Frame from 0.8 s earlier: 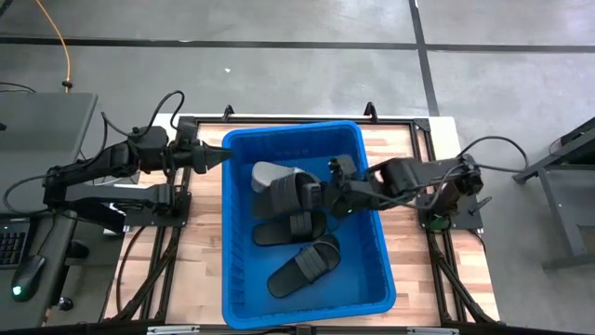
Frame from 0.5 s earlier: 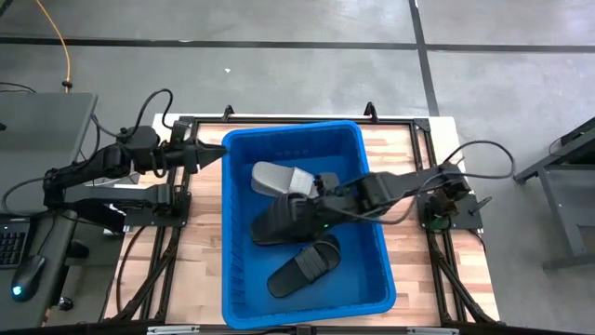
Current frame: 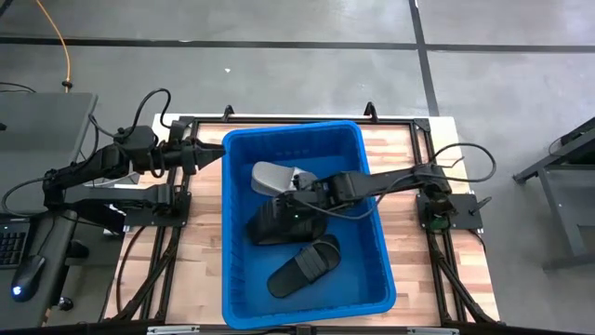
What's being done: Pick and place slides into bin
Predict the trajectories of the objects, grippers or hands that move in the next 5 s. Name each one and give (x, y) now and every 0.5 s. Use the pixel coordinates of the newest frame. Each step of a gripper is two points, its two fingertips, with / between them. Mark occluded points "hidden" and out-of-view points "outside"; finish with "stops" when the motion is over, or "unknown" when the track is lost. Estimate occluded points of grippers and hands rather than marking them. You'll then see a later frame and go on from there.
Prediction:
robot's left gripper: (224, 147)/(226, 151) (224, 148)/(225, 153) (224, 149)/(225, 154) (224, 150)/(225, 155) (225, 151)/(225, 155) (225, 153)/(225, 158) (220, 160)/(218, 165) (204, 166)/(196, 174) (178, 179)/(165, 189) (194, 181)/(184, 191) (193, 184)/(182, 194)
robot's right gripper: (288, 212)/(288, 212) (297, 214)/(298, 214) (302, 223)/(306, 223) (305, 224)/(318, 221) (308, 219)/(326, 215) (306, 212)/(323, 206) (290, 210)/(308, 203) (275, 204)/(289, 190) (288, 185)/(300, 167) (322, 187)/(322, 172) (379, 180)/(373, 168)

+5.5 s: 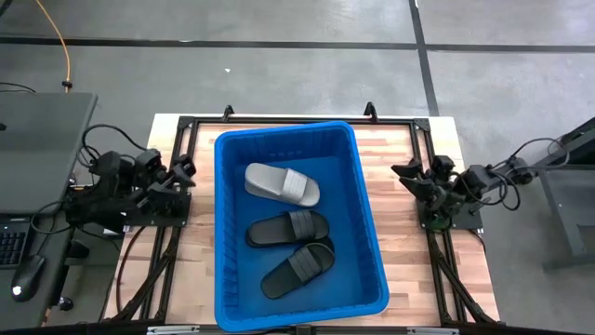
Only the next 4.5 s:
robot's left gripper: (194, 186)/(183, 196) (212, 179)/(204, 188) (211, 183)/(201, 192) (214, 180)/(204, 188) (218, 182)/(209, 190) stops
robot's right gripper: (399, 178)/(391, 167) (391, 185)/(384, 176) (389, 183)/(383, 175) (385, 184)/(380, 176) stops

